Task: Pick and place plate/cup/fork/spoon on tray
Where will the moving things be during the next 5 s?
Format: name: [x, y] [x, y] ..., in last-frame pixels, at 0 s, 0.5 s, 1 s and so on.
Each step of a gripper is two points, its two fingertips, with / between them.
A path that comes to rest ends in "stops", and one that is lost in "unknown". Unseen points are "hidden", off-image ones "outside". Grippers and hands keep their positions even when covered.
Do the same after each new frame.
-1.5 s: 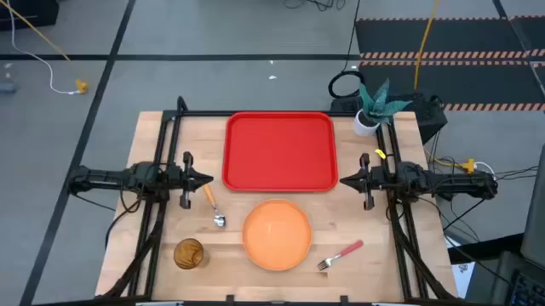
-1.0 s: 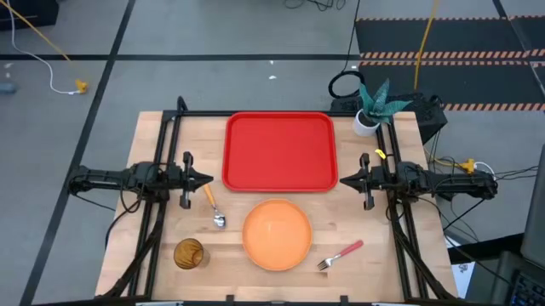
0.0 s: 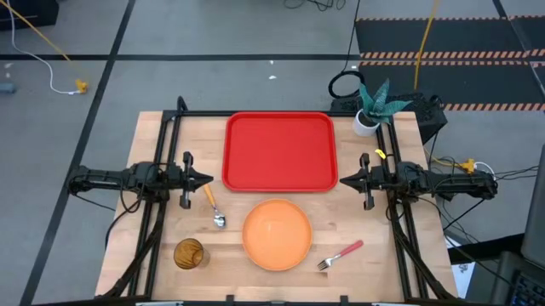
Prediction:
robot's left gripper: [214, 179]/[214, 180] [214, 179]/[214, 180] [214, 179]/[214, 180] [213, 177]/[213, 178] [213, 177]/[213, 178] [213, 177]/[213, 178] [213, 177]/[213, 178] [207, 171]/[207, 172] [212, 179]/[212, 180] [220, 211]/[219, 212] [200, 235]/[199, 237]
robot's right gripper: [340, 182]/[340, 182] [340, 182]/[340, 182] [340, 182]/[340, 182] [342, 178]/[342, 178] [361, 164]/[361, 164] [369, 142]/[369, 142] [344, 137]/[344, 137] [338, 143]/[338, 143] [324, 161]/[324, 161] [315, 175]/[315, 175] [315, 175]/[315, 175]

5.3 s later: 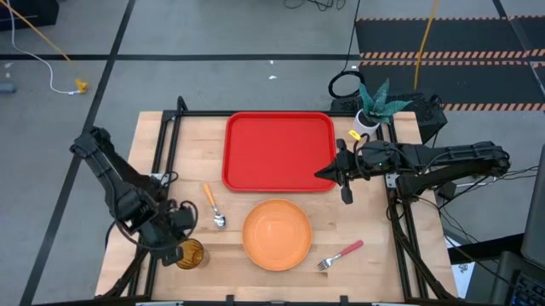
amber translucent cup: [191, 254] [191, 254] [192, 254] [199, 252] [215, 241] [228, 212] [237, 198] [246, 193] [254, 188] [257, 181] [259, 174]
robot's left gripper: [186, 238]/[186, 240] [185, 234]/[189, 245] [189, 238]/[192, 246] [195, 237]/[195, 238] [214, 221]/[214, 221] [229, 189]/[229, 191] [240, 181]/[240, 181] [249, 176]/[248, 176] [252, 172]/[252, 173] [252, 163]/[252, 170] [239, 151]/[241, 162]
robot's right gripper: [315, 175]/[315, 175] [315, 174]/[315, 174] [314, 174]/[314, 174] [302, 175]/[302, 175] [279, 185]/[279, 183] [270, 199]/[267, 186] [267, 204]/[264, 180] [260, 198]/[260, 173] [259, 198]/[260, 174] [260, 196]/[260, 176] [265, 188]/[266, 169]

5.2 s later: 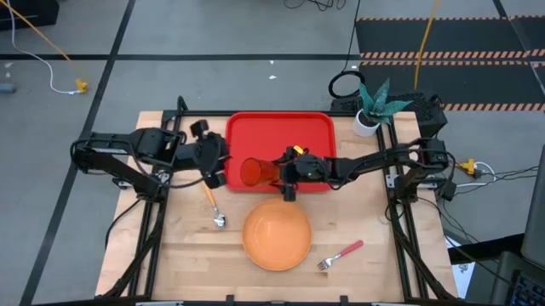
amber translucent cup: [261, 172] [281, 146] [301, 120] [307, 114] [308, 115] [308, 116] [309, 117] [310, 120] [302, 128] [302, 129] [303, 133]
robot's left gripper: [227, 144]/[231, 154] [221, 140]/[227, 148] [222, 132]/[229, 139] [232, 131]/[239, 138] [237, 135]/[243, 142] [237, 135]/[243, 142] [251, 130]/[257, 137] [273, 126]/[276, 135] [288, 127]/[292, 140] [288, 128]/[293, 141] [291, 133]/[294, 147]
robot's right gripper: [268, 181]/[270, 163] [280, 155]/[286, 139] [298, 129]/[310, 118] [304, 123]/[315, 114] [303, 127]/[314, 117] [303, 126]/[314, 116] [303, 128]/[314, 118] [301, 133]/[309, 120] [295, 141]/[302, 127] [295, 142]/[302, 127] [293, 150]/[295, 134]

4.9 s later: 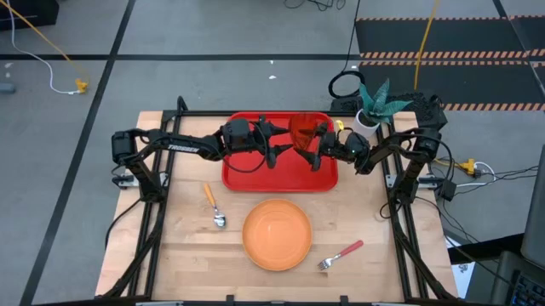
amber translucent cup: [302, 132] [305, 137] [305, 136] [305, 137] [306, 138] [307, 138] [308, 137] [307, 137] [305, 146] [300, 159] [299, 159]
robot's left gripper: [290, 132]/[293, 145] [295, 136]/[298, 155] [298, 137]/[300, 157] [297, 136]/[299, 156] [298, 138]/[299, 157] [297, 136]/[299, 156] [297, 135]/[299, 154] [297, 133]/[299, 152] [297, 134]/[299, 151] [295, 142]/[296, 154] [288, 153]/[288, 164]
robot's right gripper: [294, 147]/[298, 131] [291, 153]/[293, 136] [289, 153]/[291, 137] [290, 152]/[292, 136] [290, 154]/[291, 136] [294, 153]/[297, 134] [301, 153]/[307, 134] [324, 149]/[333, 130] [318, 153]/[326, 129] [315, 162]/[321, 145] [316, 169]/[321, 154]

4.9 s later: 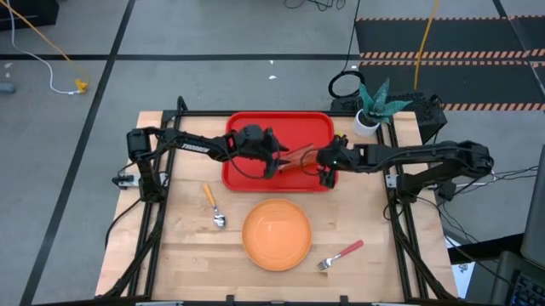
amber translucent cup: [299, 158] [300, 164] [304, 155] [310, 137] [317, 119] [313, 115] [315, 113] [319, 114] stops
robot's left gripper: [289, 152]/[289, 163] [287, 154]/[287, 165] [286, 144]/[287, 155] [284, 136]/[286, 148] [286, 133]/[289, 145] [285, 134]/[288, 146] [287, 139]/[290, 151] [288, 144]/[290, 156] [289, 149]/[291, 162] stops
robot's right gripper: [316, 167]/[321, 151] [315, 172]/[318, 160] [315, 162]/[315, 161] [318, 150]/[318, 150] [321, 131]/[321, 131] [309, 126]/[309, 126] [312, 118]/[312, 118] [317, 116]/[317, 116] [319, 122]/[319, 122] [319, 121]/[319, 120] [318, 117]/[320, 112]

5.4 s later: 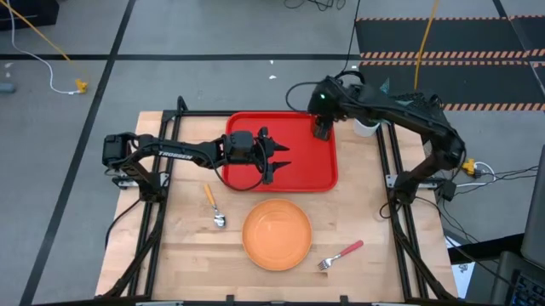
orange plate: [277, 235] [277, 235] [277, 235] [277, 235] [277, 235] [277, 235] [277, 235] [275, 233] [274, 233] [278, 222] [280, 201]
robot's left gripper: [289, 150]/[291, 162] [284, 159]/[286, 171] [276, 199]/[275, 211] [261, 237]/[258, 251] [271, 260]/[266, 274] [258, 260]/[254, 273] [255, 251]/[249, 263] [252, 253]/[249, 259] [251, 258]/[251, 258] [261, 254]/[260, 255] [262, 218]/[262, 219]
robot's right gripper: [315, 119]/[318, 111] [311, 155]/[314, 146] [308, 195]/[308, 186] [305, 205]/[304, 195] [308, 223]/[306, 213] [312, 232]/[309, 221] [312, 231]/[309, 221] [313, 231]/[310, 221] [313, 231]/[311, 220] [314, 231]/[311, 220] [312, 212]/[311, 201]

